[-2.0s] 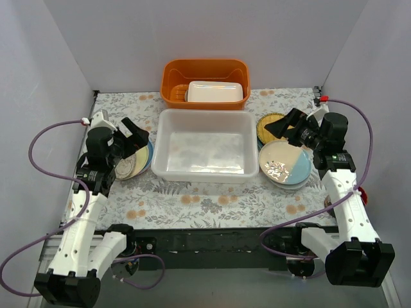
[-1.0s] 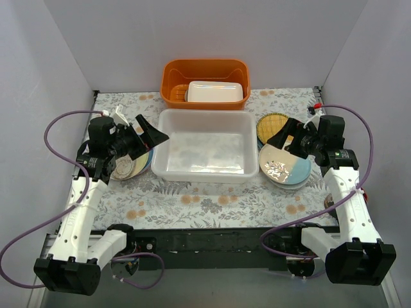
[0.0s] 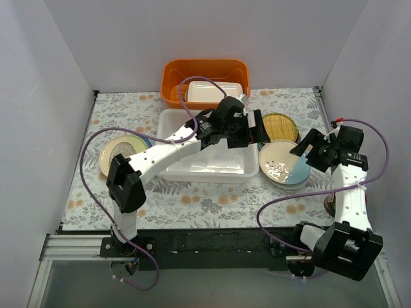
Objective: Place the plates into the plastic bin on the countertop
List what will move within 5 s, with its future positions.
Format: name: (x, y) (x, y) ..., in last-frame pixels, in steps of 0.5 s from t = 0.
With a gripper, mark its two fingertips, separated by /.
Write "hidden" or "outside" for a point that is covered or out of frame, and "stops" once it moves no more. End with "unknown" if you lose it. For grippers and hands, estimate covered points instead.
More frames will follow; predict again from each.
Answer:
robot's left gripper: (247, 144)/(269, 140) (264, 145)/(287, 144) (262, 146)/(284, 147) (258, 143)/(281, 146) (257, 132)/(280, 136) (253, 137)/(276, 141) (251, 139)/(274, 143) (250, 142)/(273, 145) (248, 148)/(270, 151) (245, 150)/(268, 153) (244, 151)/(266, 154)
robot's right gripper: (291, 151)/(306, 161) (293, 161)/(305, 171) (291, 167)/(301, 177) (294, 171)/(304, 183) (293, 174)/(301, 186) (292, 177)/(296, 183) (291, 180)/(291, 180) (293, 180)/(293, 180) (301, 179)/(301, 179) (308, 173)/(308, 173) (310, 170)/(310, 170)

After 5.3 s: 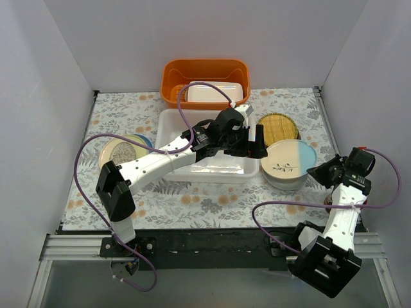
cream and blue plate: (288, 159) (288, 162) (288, 165) (289, 166) (291, 167) (292, 167) (294, 166) (294, 164) stops
robot's left gripper: (244, 151)/(267, 154) (253, 154)/(275, 156) (269, 167)/(291, 171) (271, 156)/(293, 158) (264, 156)/(286, 157) (267, 158)/(288, 159) (269, 158)/(287, 159) (271, 156)/(284, 156) (273, 152)/(286, 152) (273, 152)/(284, 152) (271, 153)/(280, 154)
robot's right gripper: (310, 171)/(310, 171) (305, 178)/(305, 178) (309, 180)/(309, 180) (313, 182)/(313, 182) (313, 183)/(313, 183) (313, 182)/(313, 182) (314, 182)/(314, 182) (315, 180)/(315, 180) (316, 177)/(316, 177) (314, 178)/(314, 178) (313, 179)/(313, 179)

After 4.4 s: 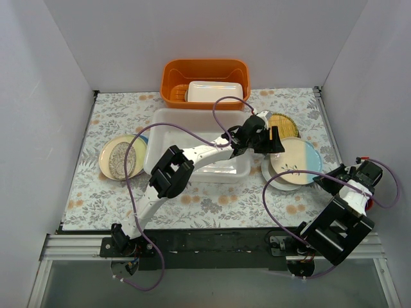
cream and blue plate: (296, 161) (294, 161) (292, 162) (291, 160) (289, 156) (282, 153) (269, 153) stops
robot's left gripper: (274, 151)/(285, 151) (272, 153)/(281, 153) (269, 154)/(276, 154) (269, 150)/(274, 151) (267, 148)/(272, 150) (286, 144)/(287, 144) (286, 158)/(287, 158) (277, 154)/(292, 160) (272, 147)/(291, 154) (267, 149)/(286, 156) (264, 146)/(284, 153)
robot's right gripper: (315, 178)/(315, 178) (313, 179)/(313, 179) (311, 178)/(311, 178) (310, 177)/(310, 177) (308, 176)/(308, 176) (292, 169)/(292, 169) (291, 165)/(291, 165) (287, 163)/(294, 171) (283, 167)/(288, 177) (280, 164)/(283, 171) (279, 166)/(279, 167)

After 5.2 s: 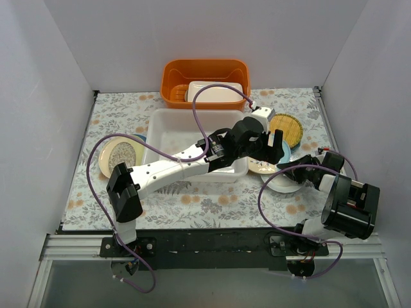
cream and blue plate: (268, 153) (273, 149) (280, 135) (285, 119) (268, 124) (220, 141) (206, 146) (205, 150) (207, 154) (215, 155) (215, 155)
clear plastic bin: (196, 146) (196, 146) (196, 146) (196, 146) (196, 146) (196, 146) (196, 146) (197, 146) (203, 147) (212, 148) (212, 148)
robot's left gripper: (263, 146)/(283, 153) (261, 145)/(282, 152) (249, 145)/(274, 150) (227, 148)/(252, 151) (210, 140)/(235, 137) (190, 134)/(214, 127) (190, 135)/(213, 128) (188, 137)/(211, 130) (187, 137)/(210, 130) (186, 139)/(209, 131) (191, 142)/(213, 135)
robot's right gripper: (279, 166)/(279, 167) (284, 163)/(285, 163) (294, 149)/(295, 149) (301, 131)/(302, 132) (287, 136)/(287, 136) (238, 146)/(238, 146) (224, 147)/(224, 148) (220, 150)/(226, 152) (224, 148)/(236, 150) (229, 148)/(242, 150) (232, 129)/(246, 130)

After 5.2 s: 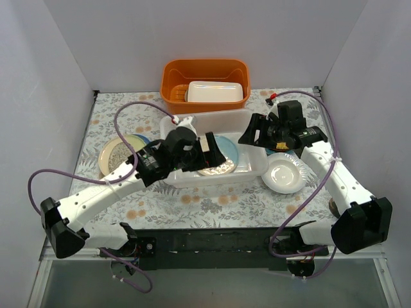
white deep plate: (283, 173) (283, 173) (283, 173) (283, 173) (283, 173) (284, 173) (284, 174) (284, 175) (281, 171) (277, 167) (278, 165)
robot's left gripper: (202, 162)/(225, 158) (215, 202)/(239, 202) (192, 195)/(215, 191) (189, 187)/(211, 184) (225, 191)/(248, 192) (235, 201)/(259, 203) (235, 202)/(258, 205) (234, 203)/(257, 206) stops
robot's right gripper: (239, 140)/(254, 143) (261, 142)/(275, 148) (267, 148)/(280, 154) (268, 150)/(281, 156) (281, 154)/(296, 162) (287, 159)/(304, 167) (290, 158)/(307, 167) (290, 165)/(307, 175) (293, 172)/(301, 177) (291, 170)/(291, 170) (293, 168)/(293, 168)

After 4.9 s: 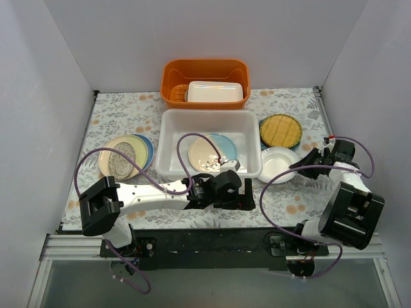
white deep plate: (277, 165) (283, 167) (288, 166) (296, 154) (302, 142) (288, 144) (270, 146) (244, 150) (225, 153) (221, 151) (216, 153)
robot's left gripper: (232, 204)/(255, 205) (230, 203)/(253, 205) (229, 201)/(252, 202) (228, 200)/(251, 200) (227, 199)/(250, 198) (216, 192)/(240, 190) (200, 176)/(224, 170) (199, 171)/(221, 164) (200, 168)/(222, 160) (193, 167)/(215, 160) (190, 168)/(213, 160)
robot's right gripper: (293, 168)/(293, 169) (298, 169)/(299, 169) (304, 167)/(304, 167) (309, 163)/(309, 163) (320, 144)/(320, 145) (310, 145)/(310, 145) (285, 145)/(285, 145) (254, 151)/(254, 151) (240, 147)/(241, 147) (237, 147)/(237, 147) (229, 151)/(229, 151)

